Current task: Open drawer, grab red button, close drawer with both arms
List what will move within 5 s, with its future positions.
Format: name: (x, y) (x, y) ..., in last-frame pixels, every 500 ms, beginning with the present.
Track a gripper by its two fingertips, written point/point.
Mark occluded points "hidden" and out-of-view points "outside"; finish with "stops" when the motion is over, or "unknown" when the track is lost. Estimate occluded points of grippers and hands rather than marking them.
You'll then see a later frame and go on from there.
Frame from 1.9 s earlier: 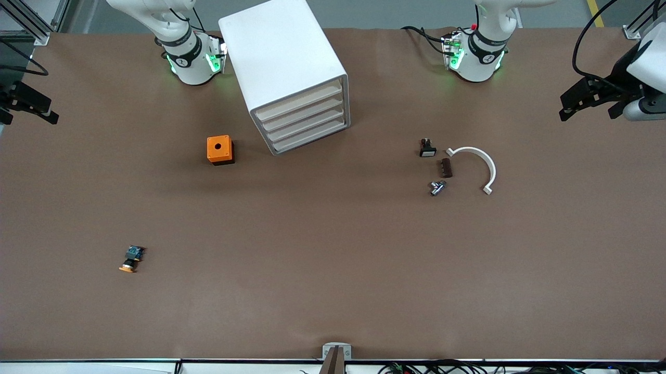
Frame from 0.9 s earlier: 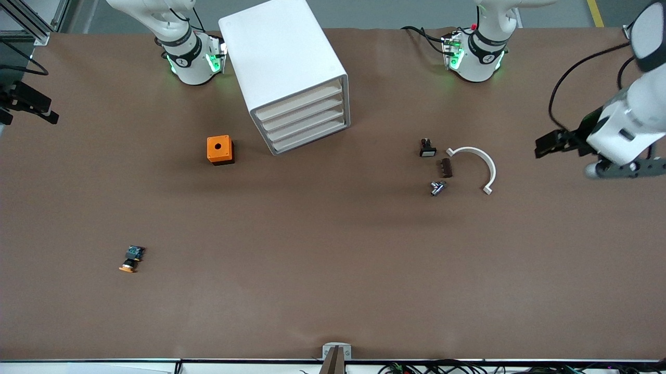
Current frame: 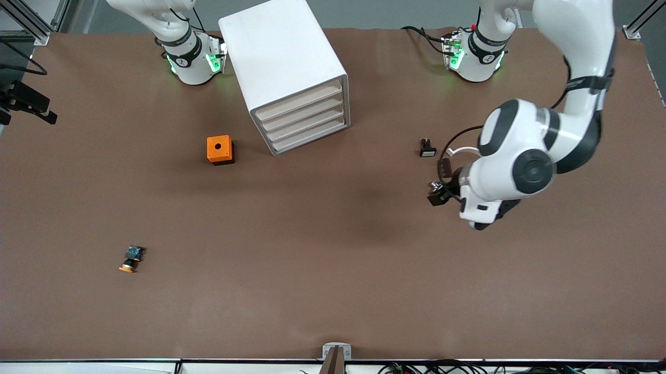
white drawer: (290, 84) (290, 84) (290, 84) (290, 84) (290, 84) (290, 84) (291, 87) (303, 113) (311, 129) stops
red push button: hidden hidden hidden hidden hidden hidden hidden (312, 126) (321, 140) stops
robot's left gripper: (434, 195)/(459, 176) (389, 187)/(406, 162) (359, 167)/(362, 140) (337, 149)/(333, 129) (317, 129)/(312, 114) (311, 116)/(307, 106) (310, 117)/(309, 114) (326, 152)/(325, 149) (331, 163)/(328, 154) (356, 199)/(348, 175) (395, 218)/(384, 191)
robot's right gripper: (11, 121)/(54, 120) (10, 121)/(53, 120) (10, 123)/(53, 123) (21, 145)/(62, 146) (44, 170)/(81, 170) (50, 167)/(86, 170) (97, 163)/(131, 175) (188, 150)/(216, 170) (260, 146)/(282, 169) (282, 142)/(302, 165) (299, 134)/(318, 157)

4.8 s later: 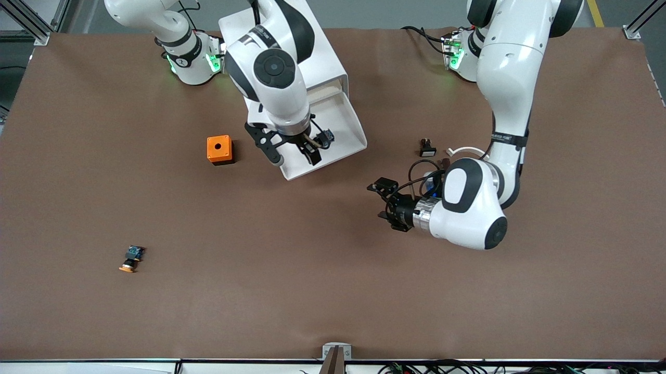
white drawer: (311, 129) (311, 129) (311, 129) (311, 129) (311, 129) (311, 129) (311, 129) (307, 121) (296, 98) (291, 86) (290, 84)
red push button: (321, 140) (321, 140) (321, 140) (321, 141) (321, 143) (288, 161) (218, 204) (179, 238) (174, 253) (166, 255) (164, 256)
robot's left gripper: (380, 213)/(370, 188) (413, 221)/(404, 189) (452, 220)/(447, 182) (458, 217)/(459, 179) (422, 200)/(438, 169) (371, 190)/(396, 170) (341, 198)/(368, 188) (314, 167)/(341, 161) (302, 145)/(328, 138) (294, 128)/(319, 120) (298, 143)/(324, 133)
robot's right gripper: (293, 137)/(312, 160) (307, 133)/(326, 156) (314, 134)/(332, 155) (315, 131)/(331, 151) (319, 138)/(328, 147) (287, 153)/(299, 162) (209, 195)/(223, 201) (170, 236)/(183, 239) (170, 250)/(183, 253) (161, 252)/(173, 254) (154, 254)/(172, 257)

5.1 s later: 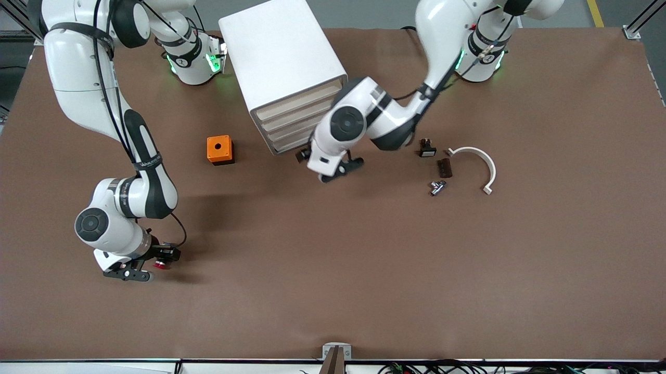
robot's left gripper: (305, 157)/(330, 145) (378, 205)/(406, 188) (472, 196)/(507, 181) (558, 165)/(598, 152) (568, 143)/(612, 133) (573, 126)/(618, 119) (573, 124)/(618, 118) (572, 125)/(618, 118) (571, 126)/(617, 120) (570, 127)/(616, 121) (567, 128)/(614, 125)
robot's right gripper: (152, 255)/(173, 258) (140, 253)/(168, 256) (106, 211)/(139, 215) (75, 175)/(110, 178) (49, 163)/(85, 165) (37, 161)/(75, 163) (27, 133)/(67, 135) (25, 125)/(67, 126) (31, 114)/(72, 115) (27, 114)/(68, 115) (26, 114)/(67, 115)

